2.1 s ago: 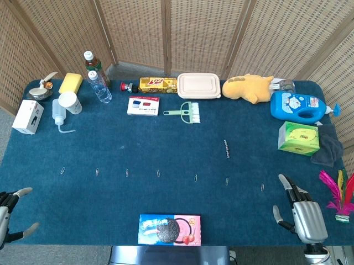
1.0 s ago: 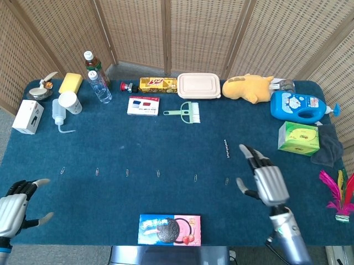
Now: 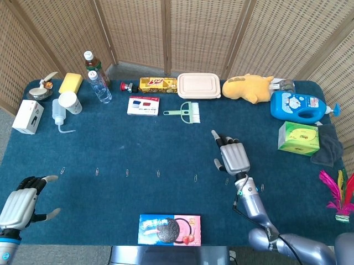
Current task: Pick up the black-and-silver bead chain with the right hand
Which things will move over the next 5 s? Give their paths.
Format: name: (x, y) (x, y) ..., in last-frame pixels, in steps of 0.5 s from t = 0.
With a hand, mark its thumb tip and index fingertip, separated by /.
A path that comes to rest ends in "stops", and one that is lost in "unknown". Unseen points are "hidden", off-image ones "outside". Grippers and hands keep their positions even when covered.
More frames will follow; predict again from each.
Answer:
black-and-silver bead chain: hidden hidden (227, 149) (227, 149) (227, 149) (228, 148) (230, 146) (233, 144) hidden hidden (236, 143)
right robot hand: (215, 160)/(212, 131) (214, 163)/(212, 141) (209, 169)/(209, 155) (215, 169)/(214, 156) (221, 168)/(220, 154) (225, 165)/(224, 151) (231, 161)/(230, 147) (231, 153)/(231, 141) (218, 144)/(230, 135) (219, 142)/(232, 134) (223, 142)/(235, 135)

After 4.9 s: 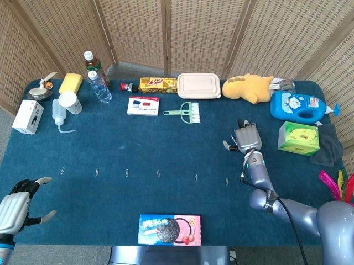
right robot hand: (223, 141)/(236, 134) (220, 143)/(232, 136) (216, 148)/(228, 140) (214, 149)/(225, 140) (212, 143)/(218, 121) (213, 139)/(215, 113) (215, 146)/(219, 137) (218, 147)/(220, 142) (217, 147)/(220, 143) (218, 147)/(219, 138) (220, 146)/(219, 134)

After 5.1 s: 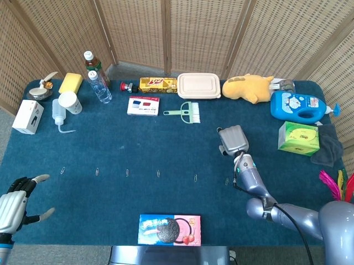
black-and-silver bead chain: hidden hidden hidden hidden hidden hidden hidden hidden hidden (231, 149) (225, 161)
left robot hand: (54, 208)/(49, 176) (54, 208)/(48, 175) (53, 208)/(47, 174) (53, 208)/(46, 173) (53, 207)/(45, 173) (52, 207)/(45, 172) (51, 207)/(43, 171) (51, 207)/(42, 171) (50, 207)/(41, 170) (51, 207)/(41, 170) (51, 204)/(40, 166)
right robot hand: (220, 146)/(219, 134) (220, 147)/(221, 141) (220, 148)/(221, 139) (222, 148)/(222, 140) (224, 148)/(223, 141) (224, 148)/(223, 142) (226, 148)/(225, 144) (226, 148)/(225, 145) (225, 148)/(224, 145) (224, 148)/(223, 145) (219, 158)/(218, 155)

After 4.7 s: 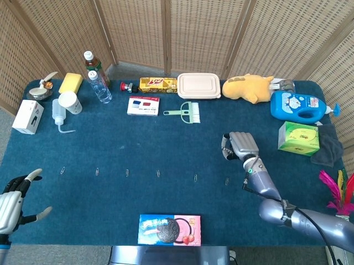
black-and-silver bead chain: (230, 151) (222, 167) (222, 179) (223, 179) (226, 177) (241, 174) (251, 178) (259, 182) (260, 183) (252, 179) (229, 169)
left robot hand: (52, 207)/(41, 169) (50, 203)/(40, 164) (45, 200)/(34, 161) (44, 200)/(33, 161) (44, 200)/(32, 161) (43, 199)/(32, 160) (44, 200)/(32, 160) (45, 200)/(33, 161) (44, 201)/(32, 161) (43, 202)/(30, 162) (37, 206)/(23, 166)
right robot hand: (223, 149)/(222, 146) (216, 165)/(215, 161) (216, 177)/(215, 174) (217, 177)/(216, 174) (220, 175)/(219, 172) (235, 172)/(234, 169) (246, 175)/(245, 173) (255, 179)/(254, 176) (256, 180)/(255, 177) (248, 176)/(247, 173) (225, 165)/(224, 163)

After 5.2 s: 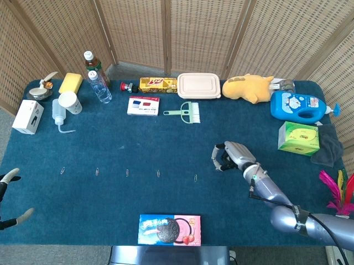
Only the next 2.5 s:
black-and-silver bead chain: (218, 164) (211, 157) (204, 153) stops
left robot hand: (34, 209)/(18, 169) (29, 210)/(14, 171) (34, 209)/(21, 169) (36, 214)/(24, 175) (39, 218)/(27, 180) (40, 222)/(30, 184)
right robot hand: (214, 161)/(213, 158) (206, 153)/(205, 150) (216, 143)/(215, 116) (239, 163)/(239, 136) (262, 183)/(263, 156) (280, 199)/(283, 172)

